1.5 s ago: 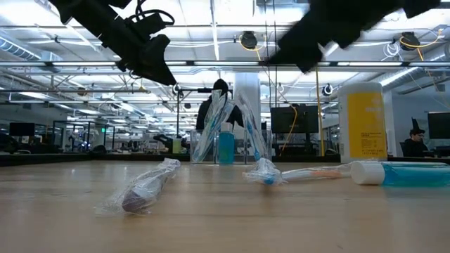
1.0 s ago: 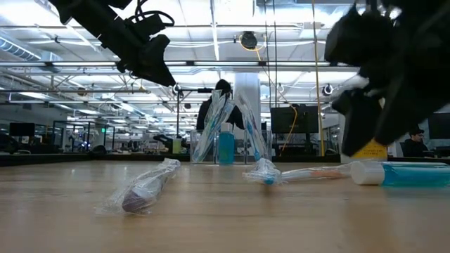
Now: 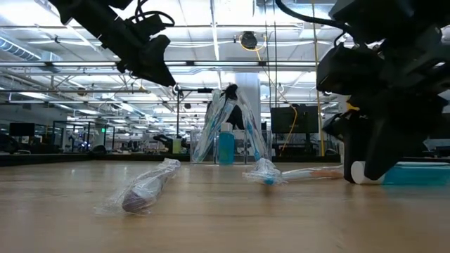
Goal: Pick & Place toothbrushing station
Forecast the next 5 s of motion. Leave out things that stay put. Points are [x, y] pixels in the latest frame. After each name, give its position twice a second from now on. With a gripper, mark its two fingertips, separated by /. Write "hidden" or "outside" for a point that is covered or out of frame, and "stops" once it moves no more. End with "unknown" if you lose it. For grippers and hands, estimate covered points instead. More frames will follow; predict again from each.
blue mouthwash bottle: [402, 174] [326, 120] [250, 67] [247, 53] [244, 40] [243, 32] [243, 31] [243, 32] [243, 35] [243, 40] [240, 52]
robot's left gripper: [170, 84]/[175, 84] [170, 84]/[175, 84] [173, 84]/[178, 83] [188, 75]/[191, 70] [225, 68]/[225, 63] [230, 70]/[231, 64] [236, 43]/[236, 29] [258, 56]/[261, 42] [258, 56]/[259, 46] [257, 59]/[258, 50] [255, 68]/[256, 59]
robot's right gripper: [380, 180]/[363, 182] [336, 134]/[327, 141] [233, 46]/[234, 49] [231, 27]/[232, 32] [232, 10]/[232, 15] [232, 6]/[233, 12] [233, 4]/[233, 10] [233, 6]/[233, 12] [232, 8]/[232, 14] [231, 14]/[232, 19] [230, 22]/[231, 29]

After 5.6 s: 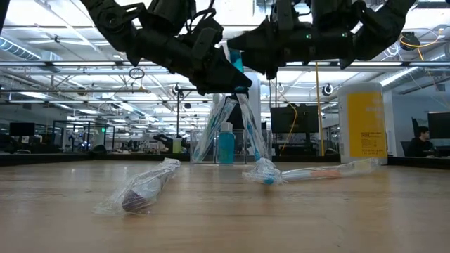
blue mouthwash bottle: [237, 66] [236, 70] [235, 74] [236, 79] [240, 89] [235, 100] [236, 107] [236, 107] [236, 110] [236, 117] [241, 127]
robot's left gripper: [247, 89]/[249, 83] [243, 96]/[246, 91] [241, 98]/[246, 92] [219, 109]/[226, 107] [190, 66]/[196, 62] [189, 60]/[195, 56] [186, 64]/[193, 61] stops
robot's right gripper: [231, 45]/[232, 57] [231, 49]/[232, 55] [232, 54]/[232, 58] [232, 56]/[233, 60] [236, 69]/[238, 71] [232, 86]/[234, 88] [234, 91]/[237, 92] [234, 89]/[236, 90] [233, 91]/[234, 92] [233, 101]/[235, 102] [239, 117]/[242, 117]

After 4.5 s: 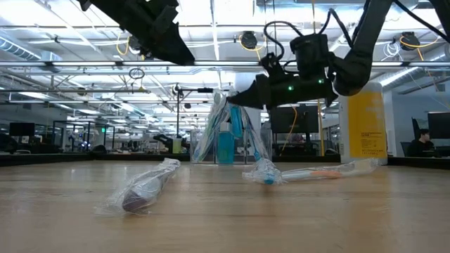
blue mouthwash bottle: [236, 117] [241, 127] [246, 139] [247, 144] stops
clear plastic organizer: [231, 147] [237, 147] [241, 147] stops
robot's left gripper: [187, 64]/[194, 60] [186, 64]/[193, 60] [186, 64]/[193, 60] [186, 64]/[193, 61] [184, 67]/[191, 64] [182, 72]/[188, 68] [140, 65]/[144, 59] [143, 44]/[145, 34] [143, 32]/[141, 17] [142, 30]/[138, 14] [139, 30]/[134, 13]
robot's right gripper: [233, 101]/[235, 102] [239, 117]/[242, 117] [239, 118]/[243, 119] [235, 104]/[241, 106] [230, 51]/[233, 57] [235, 51]/[239, 58] [270, 96]/[270, 96] [253, 85]/[256, 85] [256, 87]/[256, 89] [310, 117]/[301, 119] [363, 160]/[345, 157]

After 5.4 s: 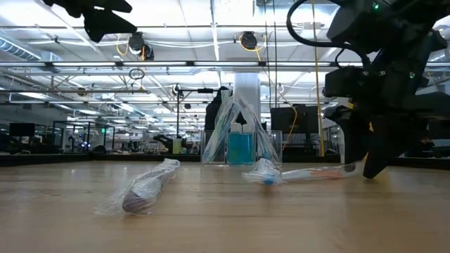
wrapped orange toothbrush: [319, 173] [284, 161] [226, 91] [202, 61] [200, 63] [199, 60] [198, 57] [199, 60] [201, 62] [202, 54] [203, 38]
wrapped blue toothbrush: [264, 172] [222, 167] [192, 166] [189, 171] stops
robot's left gripper: [137, 30]/[132, 11] [135, 26]/[129, 4] [161, 38]/[158, 17] [188, 64]/[191, 45] [195, 88]/[200, 70] [202, 73]/[205, 51] [201, 77]/[204, 60] [201, 72]/[202, 69] [202, 76]/[203, 74] [206, 63]/[207, 60] [209, 47]/[209, 46]
robot's right gripper: [367, 171]/[351, 167] [327, 151]/[327, 151] [265, 78]/[265, 78] [240, 47]/[240, 47] [238, 45]/[238, 45] [236, 45]/[236, 45] [234, 46]/[234, 46] [234, 46]/[232, 43] [234, 35]/[232, 28] [227, 47]/[231, 51] [241, 27]/[242, 36]

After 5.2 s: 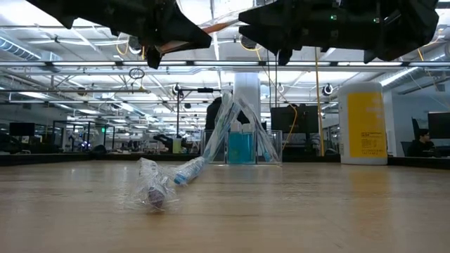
wrapped orange toothbrush: [205, 32] [205, 26] [206, 24] [207, 22] [209, 27] [222, 60] [257, 74] [276, 78] [280, 79] [277, 100] [273, 124]
robot's left gripper: [210, 42]/[210, 40] [211, 35]/[211, 34] [212, 31]/[213, 30] [212, 31]/[213, 29] [212, 36]/[213, 28] [201, 68]/[203, 60] [195, 84]/[199, 76] [194, 85]/[197, 76] [194, 85]/[198, 75] [193, 86]/[197, 76] [189, 91]/[192, 81]
robot's right gripper: [241, 19]/[242, 30] [242, 11]/[242, 27] outside/[237, 17] [237, 0]/[237, 7] [237, 6]/[237, 7] [240, 47]/[240, 48] [274, 51]/[274, 52] [286, 54]/[286, 54] [282, 39]/[282, 39] [277, 78]/[278, 78] [273, 107]/[275, 106]

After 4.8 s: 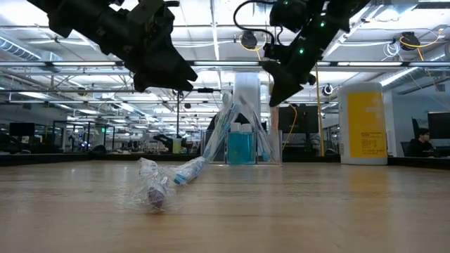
wrapped orange toothbrush: [274, 123] [271, 125] [262, 127] [257, 127] stops
wrapped purple toothbrush: [153, 186] [153, 186] [153, 186] [147, 183] [137, 178] [127, 173] [153, 124] [179, 82] [202, 72] [214, 94] [212, 127]
wrapped blue toothbrush: [189, 171] [189, 171] [189, 171] [194, 171] [201, 172] [209, 172] [220, 172] [229, 172] stops
robot's left gripper: [192, 87]/[196, 77] [169, 108]/[173, 96] [133, 120]/[141, 104] [144, 177]/[158, 160] [163, 187]/[175, 177] [166, 190]/[168, 188] [176, 125]/[176, 125] [192, 56]/[192, 56] [208, 41]/[208, 41] [215, 73]/[215, 73] [216, 107]/[216, 107]
robot's right gripper: [275, 101]/[276, 101] [269, 96]/[275, 96] [263, 85]/[273, 89] [256, 81]/[263, 89] [244, 59]/[251, 70] stops

